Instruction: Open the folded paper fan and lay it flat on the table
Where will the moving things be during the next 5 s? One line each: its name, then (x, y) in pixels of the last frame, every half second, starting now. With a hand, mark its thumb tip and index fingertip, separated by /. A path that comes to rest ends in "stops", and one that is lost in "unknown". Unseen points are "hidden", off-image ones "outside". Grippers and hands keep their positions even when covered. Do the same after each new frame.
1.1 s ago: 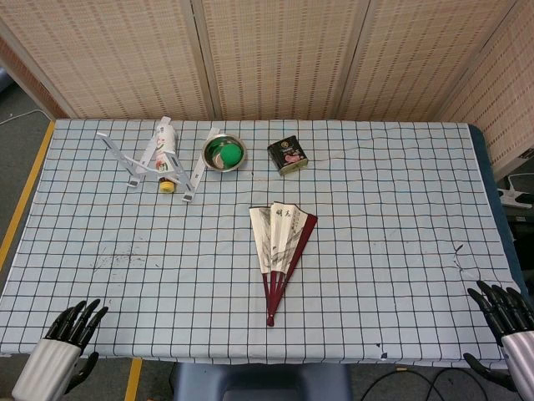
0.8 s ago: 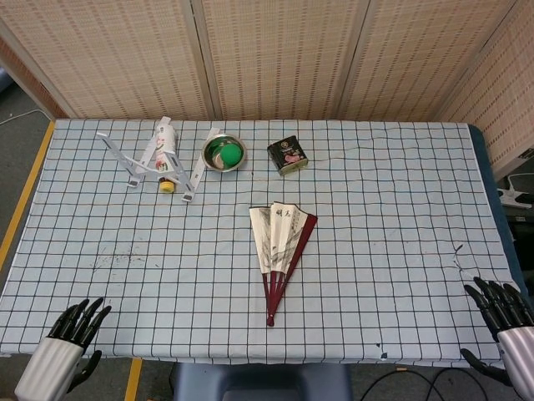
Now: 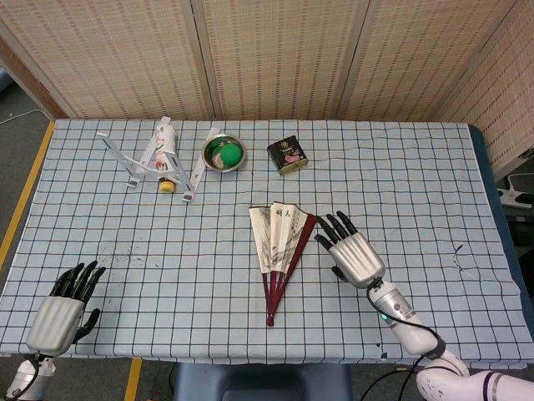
paper folding fan: (280, 247) (280, 247) (278, 247) (273, 244) (263, 237) (239, 231) (216, 230) (204, 226) (202, 225) (216, 217) (234, 218)
left robot hand: (98, 310)/(104, 268) (90, 304)/(95, 263) (85, 304)/(88, 263) (85, 304)/(89, 265) (111, 301)/(117, 270) (153, 286)/(155, 258) (178, 282)/(177, 246) (191, 280)/(185, 243) (186, 271)/(180, 246) (168, 272)/(167, 252) (150, 266)/(151, 253)
right robot hand: (334, 268)/(316, 236) (307, 268)/(291, 242) (289, 269)/(276, 250) (279, 263)/(270, 249) (268, 244)/(262, 235) (244, 224)/(239, 219) (224, 218)/(218, 213) (216, 214)/(210, 209) (217, 213)/(212, 208) (243, 215)/(236, 208) (281, 229)/(274, 220)

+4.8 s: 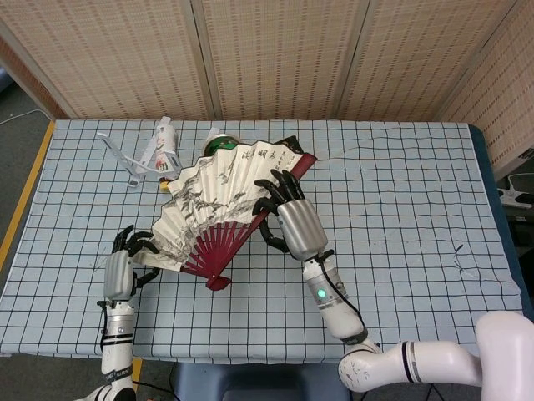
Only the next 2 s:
paper folding fan: (224, 211) (246, 227) (273, 248) (285, 268) (285, 279)
left robot hand: (158, 269)/(158, 251) (141, 262)/(143, 254) (130, 257)/(133, 246) (128, 258)/(128, 237) (131, 261)/(128, 231)
right robot hand: (263, 221)/(255, 212) (303, 238)/(295, 230) (329, 260)/(321, 250) (356, 292)/(344, 261) (374, 317)/(356, 263)

